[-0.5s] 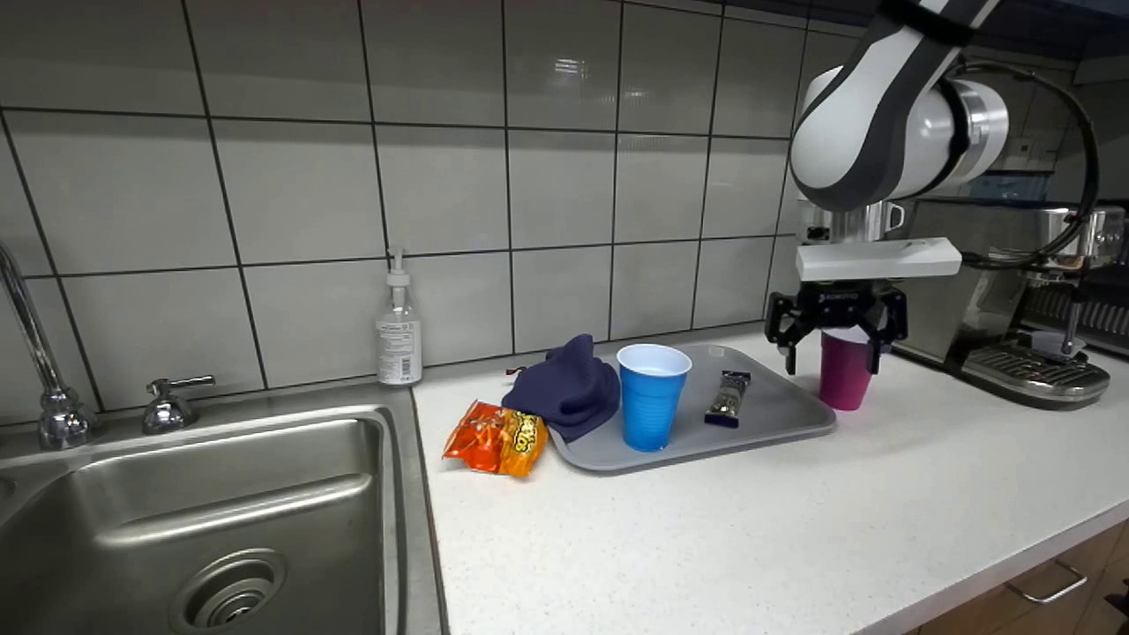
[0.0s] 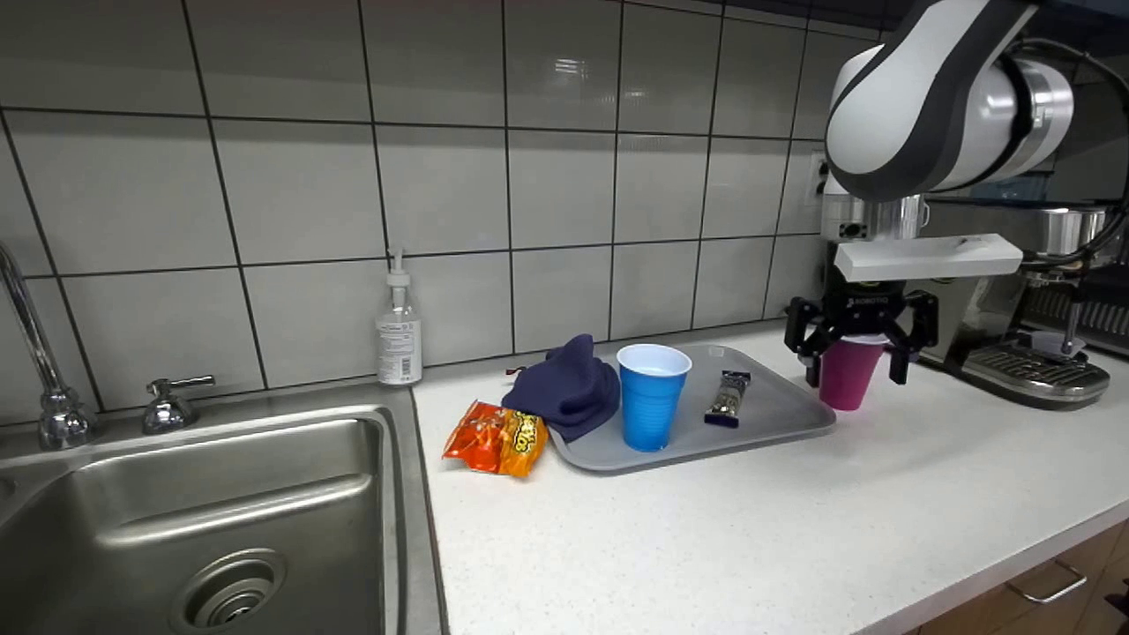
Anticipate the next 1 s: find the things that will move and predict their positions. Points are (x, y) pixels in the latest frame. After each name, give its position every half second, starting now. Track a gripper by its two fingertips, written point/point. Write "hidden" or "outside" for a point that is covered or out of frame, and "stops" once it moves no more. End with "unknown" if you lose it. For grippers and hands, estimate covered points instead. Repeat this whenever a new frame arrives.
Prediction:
gripper: (893, 380)/(817, 386) (909, 389)/(834, 398) (916, 393)/(840, 402)

